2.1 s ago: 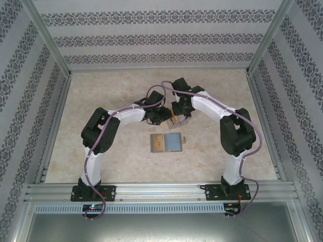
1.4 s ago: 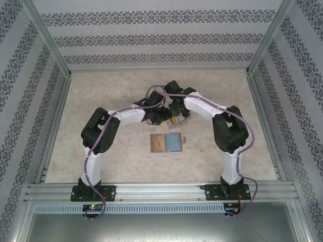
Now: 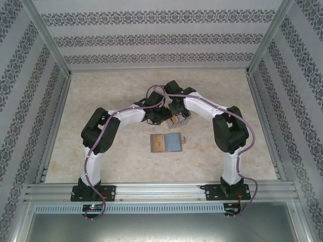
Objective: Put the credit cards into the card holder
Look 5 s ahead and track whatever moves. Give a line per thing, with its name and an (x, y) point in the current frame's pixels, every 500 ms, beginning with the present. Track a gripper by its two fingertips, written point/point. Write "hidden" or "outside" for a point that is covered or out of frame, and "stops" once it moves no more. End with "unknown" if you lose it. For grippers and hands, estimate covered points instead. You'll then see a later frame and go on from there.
pale pink patterned card: (181, 115) (181, 115) (181, 115) (181, 112) (178, 112) (177, 111) (170, 117) (161, 125) (151, 132) (156, 138) (159, 139)
robot's left gripper: (165, 119)/(170, 117) (165, 119)/(170, 117) (165, 119)/(170, 117) (163, 118)/(170, 114) (168, 114)/(174, 108) (173, 110)/(174, 108) (171, 112)/(171, 112) (157, 126)/(157, 126) (149, 129)/(149, 129) (154, 135)/(154, 135) (158, 134)/(158, 134)
robot's right gripper: (179, 111)/(183, 109) (180, 109)/(182, 109) (180, 108)/(180, 108) (184, 109)/(184, 109) (182, 110)/(182, 110) (182, 110)/(182, 110) (183, 111)/(186, 115) (180, 127)/(183, 128) (175, 135)/(178, 136) (178, 138)/(182, 139) (181, 139)/(185, 140)

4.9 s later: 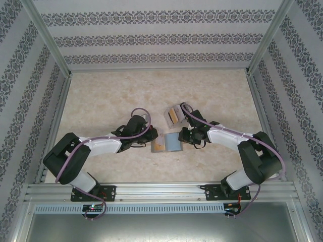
pale pink patterned card: (159, 139) (159, 141) (162, 140) (164, 141) (164, 140) (165, 140) (165, 141) (169, 141) stops
robot's left gripper: (157, 134)/(157, 134) (157, 138)/(157, 138) (161, 136)/(161, 136) (161, 138)/(161, 138) (160, 138)/(161, 138) (163, 138)/(163, 137) (162, 139)/(162, 139) (166, 139)/(166, 139) (167, 140)/(171, 139) (166, 140)/(170, 139) (169, 141)/(174, 139)

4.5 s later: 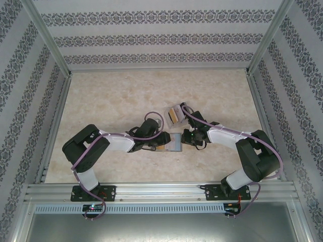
robot's left gripper: (166, 140)/(170, 139) (169, 141)/(174, 139) (168, 141)/(176, 140) (162, 143)/(171, 142) (163, 139)/(173, 138) (153, 132)/(163, 129) (162, 124)/(171, 120) stops
robot's right gripper: (183, 141)/(186, 142) (183, 141)/(186, 142) (183, 141)/(186, 142) (183, 141)/(186, 142) (182, 138)/(188, 139) (190, 121)/(196, 123) (190, 112)/(198, 113) (186, 109)/(193, 110) (185, 109)/(192, 110) (186, 109)/(193, 109) (187, 108)/(194, 108)

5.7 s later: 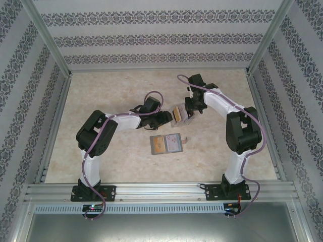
robot's left gripper: (163, 124)/(171, 120) (167, 118)/(175, 114) (168, 119)/(173, 116) (166, 120)/(172, 117) (166, 120)/(172, 117) (166, 120)/(172, 117) (166, 120)/(172, 117) (166, 120)/(172, 117) (166, 120)/(172, 117) (165, 121)/(171, 118) (162, 116)/(170, 112)
robot's right gripper: (189, 108)/(195, 108) (189, 108)/(195, 108) (188, 109)/(195, 108) (187, 110)/(195, 109) (188, 107)/(195, 106) (186, 110)/(193, 109) (187, 108)/(194, 107) (188, 108)/(192, 107) (189, 105)/(190, 105) (188, 104)/(188, 104) (189, 107)/(189, 107)

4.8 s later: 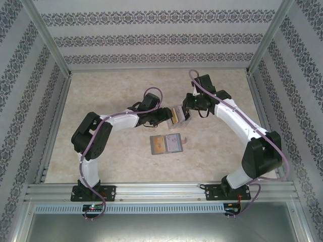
black credit card: (185, 110) (184, 112) (180, 112) (177, 108) (176, 105) (177, 104) (181, 108) (182, 131) (181, 139) (179, 138) (175, 138)
robot's left gripper: (163, 120)/(171, 116) (161, 116)/(169, 111) (165, 117)/(172, 111) (169, 109)/(175, 104) (172, 107)/(175, 104) (174, 104)/(174, 104) (171, 110)/(174, 105) (146, 137)/(155, 132) (146, 143)/(155, 139) (147, 144)/(154, 141) (148, 144)/(154, 141)
robot's right gripper: (188, 103)/(188, 103) (188, 110)/(189, 110) (182, 111)/(182, 111) (181, 106)/(181, 106) (180, 104)/(180, 104) (180, 104)/(181, 105) (182, 106)/(182, 106) (184, 133)/(184, 133) (184, 138)/(184, 138) (181, 138)/(181, 138) (177, 135)/(177, 135)

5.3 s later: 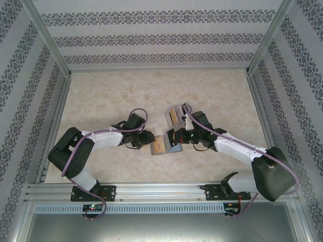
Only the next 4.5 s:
pale pink patterned card: (168, 142) (166, 142) (162, 143) (158, 145) stops
black credit card: (173, 138) (171, 139) (174, 137) (184, 131) (175, 137) (167, 141) (167, 141) (165, 143) stops
robot's right gripper: (174, 137)/(174, 137) (173, 138)/(173, 138) (173, 138)/(173, 138) (187, 128)/(187, 128) (172, 141)/(172, 141) (169, 142)/(169, 142) (170, 139)/(170, 139) (167, 142)/(167, 142) stops

